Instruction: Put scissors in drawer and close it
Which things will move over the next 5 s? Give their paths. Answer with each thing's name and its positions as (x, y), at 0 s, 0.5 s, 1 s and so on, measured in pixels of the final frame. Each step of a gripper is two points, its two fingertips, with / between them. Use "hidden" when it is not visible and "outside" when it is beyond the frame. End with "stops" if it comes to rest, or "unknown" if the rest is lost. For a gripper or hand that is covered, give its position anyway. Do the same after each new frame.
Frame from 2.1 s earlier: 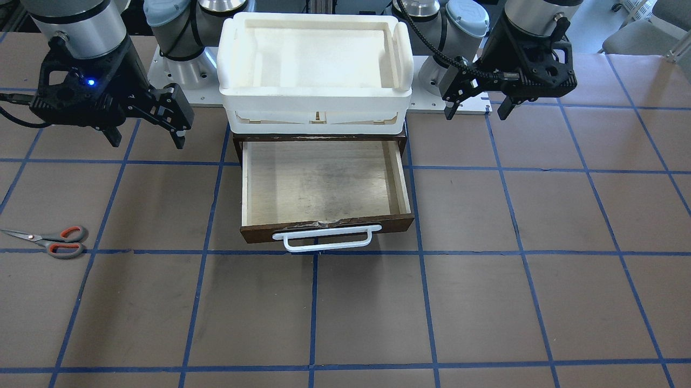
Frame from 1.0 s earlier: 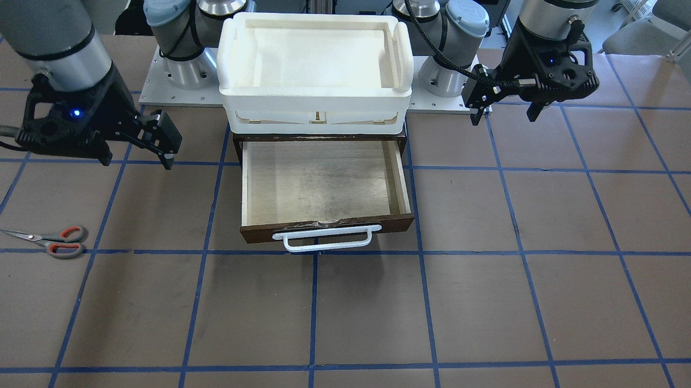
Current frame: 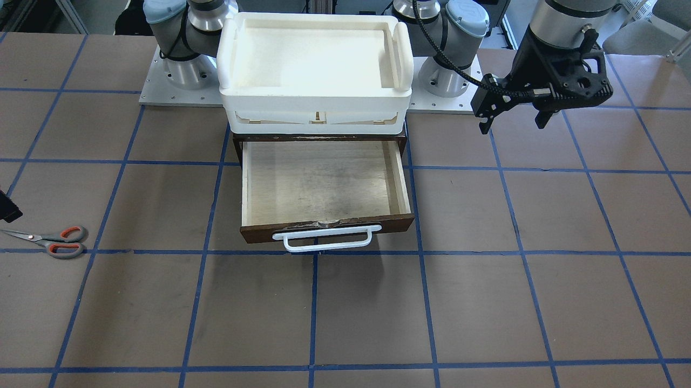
robot's right gripper: (10, 218)/outside outside outside (4, 233)/(14, 195) (15, 245)/(25, 208) (21, 256)/(37, 219) (20, 259)/(37, 222) (25, 256)/(38, 222) (34, 257)/(45, 225) stops

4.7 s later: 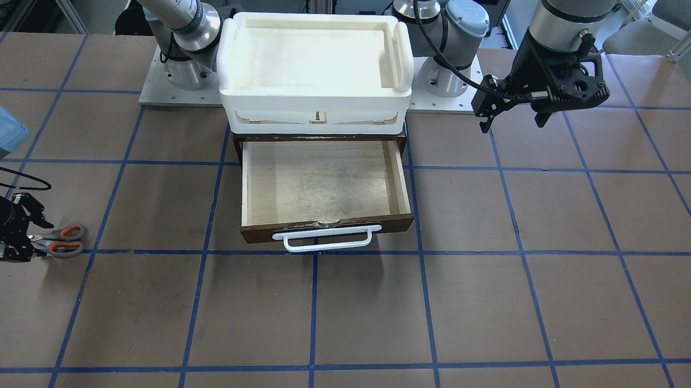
scissors with orange and grey handles: (49, 240) (49, 240) (49, 239) (49, 239) (50, 238) (50, 238) (52, 235) (58, 228) (63, 221) (103, 212) (155, 202)
robot's right gripper: (39, 256)/(46, 230) (38, 254)/(45, 228) (37, 251)/(44, 228) (39, 250)/(44, 230) (39, 249)/(44, 231) (39, 246)/(42, 234) (38, 247)/(42, 234) (36, 250)/(41, 238) (46, 240)/(49, 226) (96, 217)/(98, 202) (193, 207)/(194, 193)

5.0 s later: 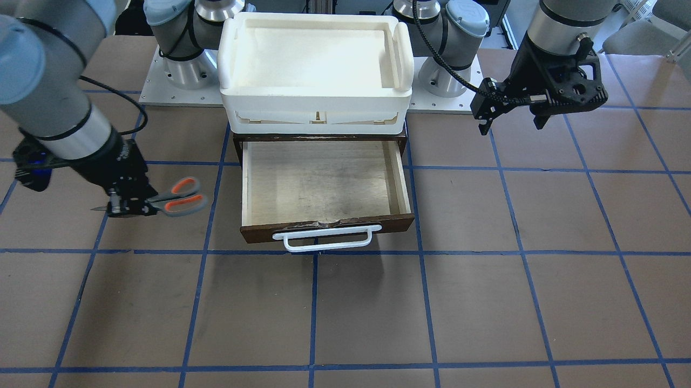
scissors with orange and grey handles: (159, 202) (217, 196) (276, 191) (315, 188) (319, 189) (323, 190) (327, 190) stops
robot's left gripper: (538, 125)/(487, 131) (544, 128)/(493, 136) (542, 128)/(490, 136) (539, 127)/(487, 133) (535, 126)/(484, 132) (536, 124)/(484, 129) (530, 131)/(479, 133) (528, 132)/(476, 133) (524, 132)/(472, 132) (526, 135)/(474, 135) (528, 140)/(476, 139)
robot's right gripper: (198, 207)/(199, 192) (259, 196)/(259, 182) (290, 194)/(289, 180) (310, 195)/(310, 182) (313, 197)/(313, 184) (319, 197)/(318, 185) (324, 198)/(323, 185) (325, 198)/(324, 185) (325, 199)/(324, 182) (330, 203)/(328, 172) (330, 196)/(326, 166)

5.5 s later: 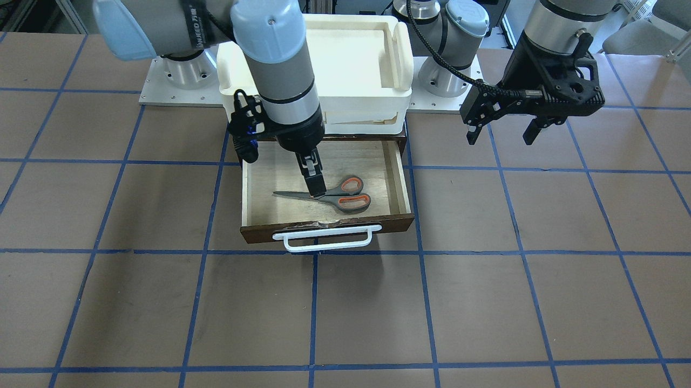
scissors with orange and grey handles: (328, 195) (328, 195) (328, 195) (328, 195) (328, 195) (327, 194) (325, 191) (322, 188) (322, 188) (322, 187) (322, 180)
wooden drawer with white handle: (325, 192) (325, 192) (325, 192) (325, 192) (325, 192) (325, 191) (323, 187) (321, 183) stops
robot's left gripper: (519, 147)/(468, 148) (496, 188)/(443, 188) (456, 235)/(404, 235) (413, 263)/(364, 264) (388, 275)/(342, 278) (381, 268)/(337, 271) (376, 247)/(332, 250) (373, 230)/(328, 233) (374, 246)/(328, 248) (371, 251)/(327, 254) (370, 234)/(327, 239)
robot's right gripper: (292, 194)/(281, 166) (205, 185)/(184, 158) (180, 148)/(135, 130) (190, 139)/(136, 132) (183, 139)/(123, 137) (170, 133)/(108, 130) (186, 123)/(127, 122) (189, 121)/(131, 121) stops

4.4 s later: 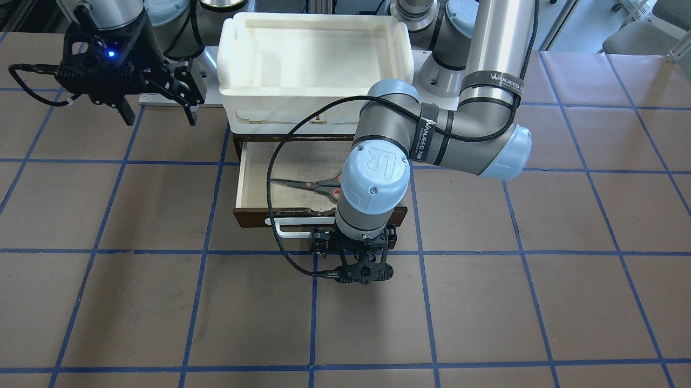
scissors with orange and grey handles: (322, 188) (322, 181) (322, 174) (322, 168) hidden hidden hidden hidden hidden hidden hidden
wooden drawer with white handle: (321, 182) (321, 178) (321, 173) (321, 169) (321, 165) (321, 161) (321, 158) stops
robot's left gripper: (371, 253)/(327, 256) (370, 236)/(327, 240) (371, 225)/(328, 230) (370, 215)/(328, 220) (370, 202)/(329, 208) (371, 187)/(330, 193) (369, 180)/(330, 186) (370, 175)/(331, 183) stops

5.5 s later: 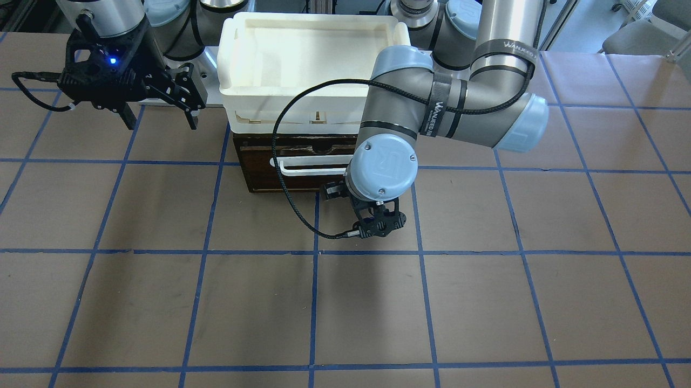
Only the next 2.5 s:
robot's left gripper: (393, 193)/(350, 204) (445, 218)/(395, 221) (519, 189)/(463, 188) (547, 153)/(490, 148) (544, 147)/(489, 142) (545, 144)/(491, 144)

